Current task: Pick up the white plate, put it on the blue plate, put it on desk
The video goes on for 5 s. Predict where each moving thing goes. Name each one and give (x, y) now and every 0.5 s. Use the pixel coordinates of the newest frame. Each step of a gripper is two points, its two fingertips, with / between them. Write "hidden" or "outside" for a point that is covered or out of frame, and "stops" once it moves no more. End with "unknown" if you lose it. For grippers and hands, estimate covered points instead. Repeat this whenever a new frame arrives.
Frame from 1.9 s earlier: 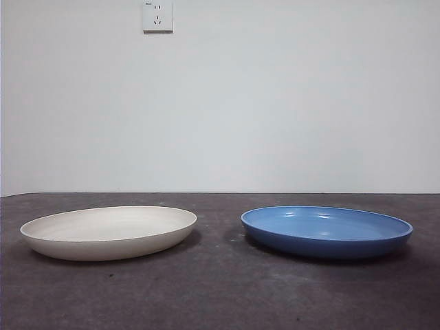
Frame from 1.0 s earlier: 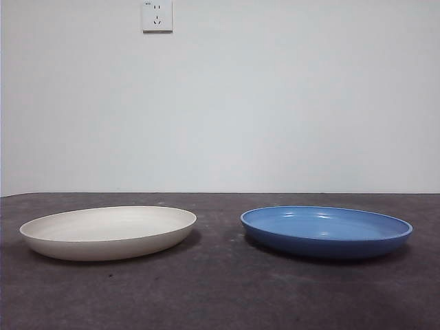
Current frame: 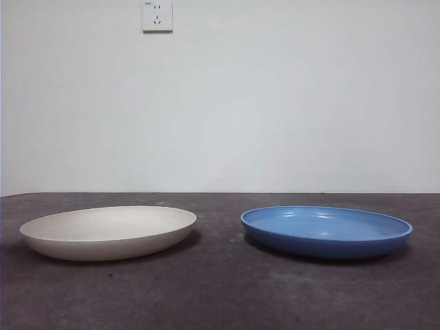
white plate: (108, 233) (108, 233) (108, 233) (108, 233) (108, 233) (108, 233) (108, 233) (113, 234) (116, 218) (169, 139) (243, 133)
left gripper: outside outside (13, 18)/(0, 36) (41, 79)/(2, 97) (61, 150)/(12, 167) (74, 204)/(19, 219) (66, 224)/(29, 228) (52, 228)/(41, 226) (53, 202)/(45, 201) (104, 132)/(97, 132) (176, 129)/(169, 129)

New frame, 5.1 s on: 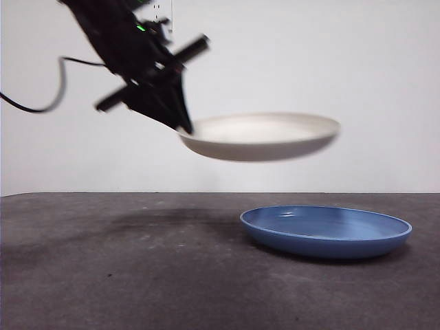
white plate: (258, 137) (308, 187) (323, 216) (325, 223) stops
left gripper: (191, 133)/(184, 133) (237, 177)/(231, 177) (250, 203)/(243, 203) (266, 191)/(239, 197) (233, 55)/(195, 77) (160, 5)/(125, 17) (122, 0)/(90, 18) (115, 0)/(85, 19) stops
right gripper: outside outside outside outside outside outside outside (414, 107)/(439, 129) (380, 167)/(432, 186) (369, 213)/(412, 225) (383, 229)/(408, 230)

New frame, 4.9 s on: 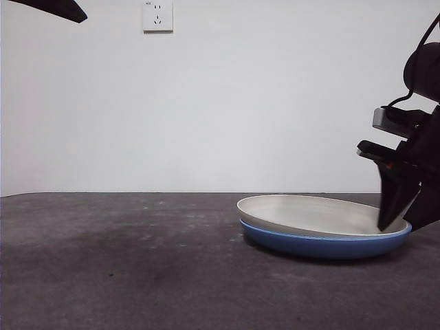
white plate: (322, 223) (323, 220) (322, 171) (279, 157) (239, 179) (225, 204) (218, 220) stops
blue plate: (326, 232) (327, 231) (325, 182) (283, 169) (243, 193) (228, 217) (221, 231) stops
right gripper: (381, 230)/(409, 230) (392, 226)/(402, 226) (388, 168)/(398, 168) (347, 156)/(357, 156) (310, 180)/(319, 180) (294, 204)/(303, 203) (279, 216)/(302, 222) (275, 175)/(314, 191) (299, 92)/(340, 114) (346, 24)/(384, 62) (373, 0)/(406, 49)

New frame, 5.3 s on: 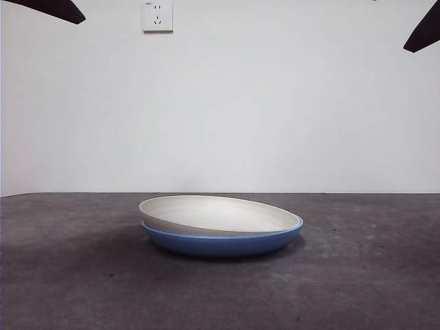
right gripper: (373, 0)/(406, 49) (385, 21)/(392, 29) stops

